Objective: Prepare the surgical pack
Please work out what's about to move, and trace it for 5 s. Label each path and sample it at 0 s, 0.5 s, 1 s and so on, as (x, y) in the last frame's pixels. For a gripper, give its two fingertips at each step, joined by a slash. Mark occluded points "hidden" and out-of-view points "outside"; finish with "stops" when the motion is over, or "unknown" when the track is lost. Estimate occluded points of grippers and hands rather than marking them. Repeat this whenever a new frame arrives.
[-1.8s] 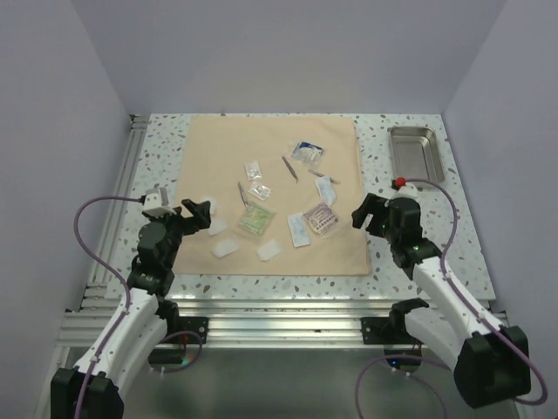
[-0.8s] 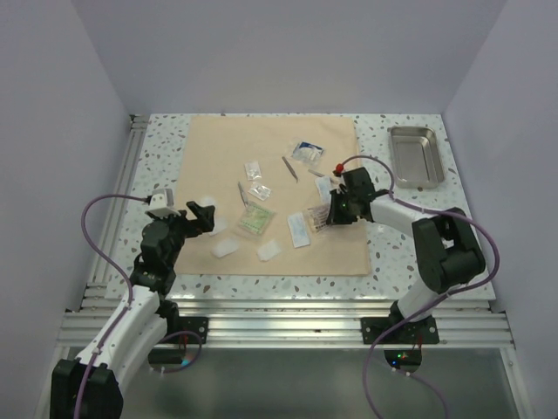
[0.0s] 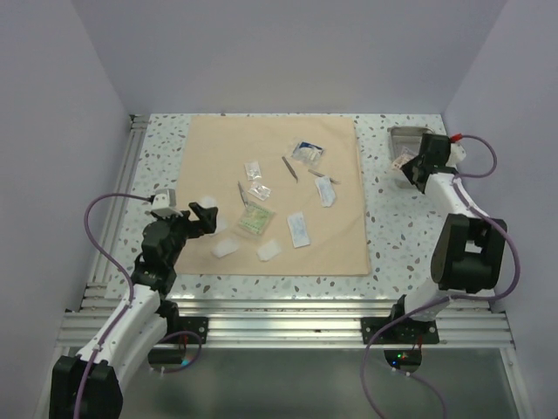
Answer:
white blue-printed pouch: (325, 190) (325, 190) (325, 190) (325, 190) (324, 191) (360, 163) (392, 147) (410, 143) stops
robot's right gripper: (408, 172)/(408, 172) (412, 156)/(412, 156) (410, 143)/(411, 162) (350, 151)/(365, 158) (328, 192)/(334, 192) (348, 172)/(348, 172) (407, 151)/(407, 151) (416, 131)/(419, 151) (350, 133)/(357, 144) (321, 149)/(329, 158) (315, 152)/(317, 155)

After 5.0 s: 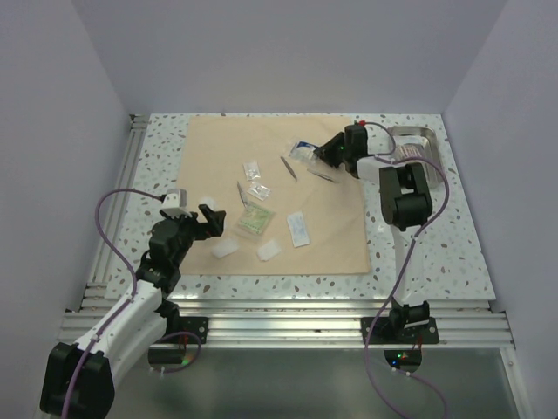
clear packet with dark blue label: (304, 153) (344, 140) (396, 144) (412, 155) (414, 166) (415, 172) stops
white blue-printed pouch: (298, 230) (298, 230) (298, 230) (298, 230) (298, 230) (298, 230) (298, 230) (299, 229) (323, 214) (388, 179) (417, 168)
robot's right gripper: (315, 152)/(317, 155) (338, 147)/(338, 147) (416, 141)/(416, 141) (429, 158)/(429, 158) (429, 162)/(432, 174) (359, 170)/(367, 177) (291, 219)/(311, 216) (293, 230)/(306, 226) (306, 214)/(314, 213) (403, 158)/(409, 162) (420, 155)/(425, 165)

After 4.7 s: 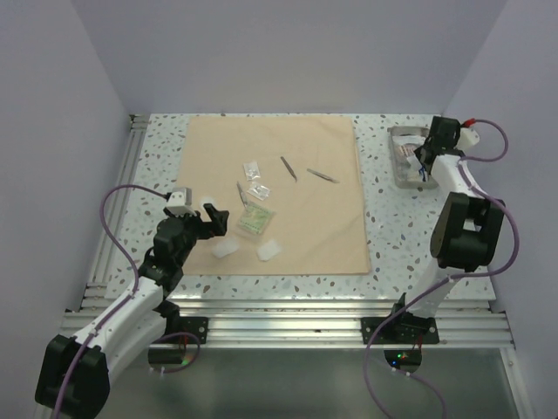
white blue-printed pouch: (419, 162) (415, 173) (415, 173) (415, 173) (415, 173) (415, 173) (415, 173) (415, 173) (415, 173) hidden hidden
green printed packet: (254, 220) (254, 220) (254, 220) (254, 220) (254, 220) (255, 219) (317, 166) (401, 163) (413, 167) stops
robot's right gripper: (423, 155)/(426, 160) (419, 149)/(428, 168) (335, 157)/(351, 166) (275, 207)/(291, 207) (262, 218)/(276, 218) (265, 214)/(265, 214) (324, 159)/(324, 159) (413, 154)/(413, 154) (425, 159)/(426, 162) (416, 159)/(424, 171) (299, 160)/(311, 161)

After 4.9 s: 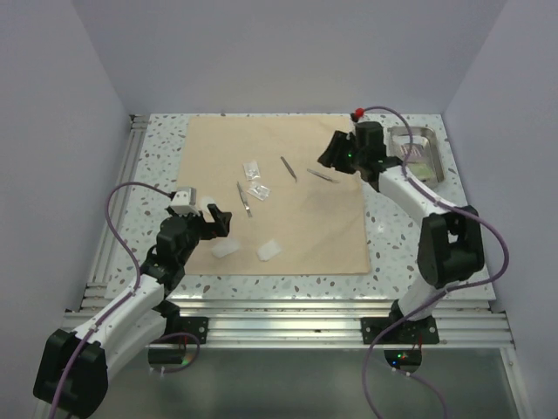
small shiny sachet: (259, 190) (259, 190) (257, 190) (252, 192) hidden (316, 183) (316, 183) (316, 183) (316, 183) (313, 182) (311, 181)
robot's right gripper: (321, 160)/(333, 163) (268, 185)/(279, 185) (263, 190)/(271, 191) (264, 192)/(264, 192) (296, 170)/(296, 170) (311, 198)/(313, 199) (319, 186)/(331, 192) (311, 183)/(324, 194) (313, 175)/(323, 188) (319, 183)/(320, 184) (319, 184)/(319, 184)

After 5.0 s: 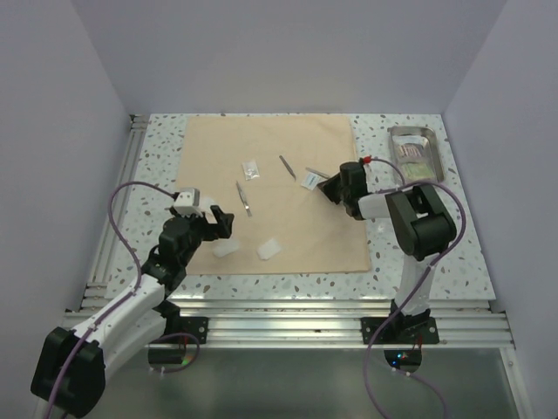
small shiny sachet: (311, 181) (311, 181) (311, 181) (311, 181) (311, 181) (310, 180) (310, 180) hidden (421, 141) (409, 150) (407, 152)
robot's left gripper: (205, 214)/(232, 214) (245, 189)/(269, 193) (294, 175)/(305, 176) (305, 172)/(309, 172) (304, 176)/(307, 176) (304, 176)/(306, 176) (302, 176)/(303, 176) (285, 150)/(289, 150) (258, 177)/(263, 177) (241, 162)/(257, 161) (237, 166)/(249, 164)
robot's right gripper: (319, 185)/(319, 185) (319, 180)/(323, 184) (314, 183)/(318, 186) (312, 184)/(319, 189) (313, 181)/(319, 186) (312, 178)/(317, 182) (318, 182)/(318, 182) (375, 151)/(375, 151) (419, 139)/(419, 139) (417, 141)/(420, 151) (408, 151)/(411, 160)

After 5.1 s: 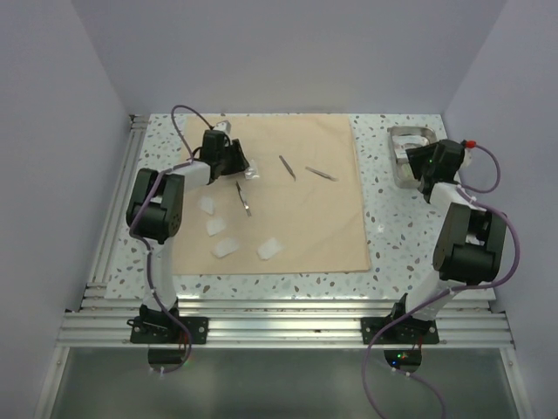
small shiny sachet: (251, 169) (255, 169) (255, 169) (259, 169) (274, 175) (290, 188) (297, 186) (322, 177) (365, 162) (412, 145) (408, 149)
robot's left gripper: (238, 167)/(249, 164) (245, 165)/(247, 165) (247, 166)/(252, 163) (254, 164)/(254, 164) (272, 165)/(272, 165) (288, 180)/(288, 180) (292, 179)/(292, 179) (287, 178)/(293, 176) (236, 181)/(253, 172) (202, 195)/(224, 183) (187, 202)/(211, 189)
robot's right gripper: (408, 151)/(411, 160) (404, 150)/(407, 158) (403, 145)/(407, 153) (394, 143)/(397, 151) (335, 149)/(342, 156) (302, 167)/(308, 170) (300, 177)/(303, 178) (302, 180)/(302, 180) (389, 154)/(389, 154) (424, 145)/(424, 145) (418, 152)/(421, 164)

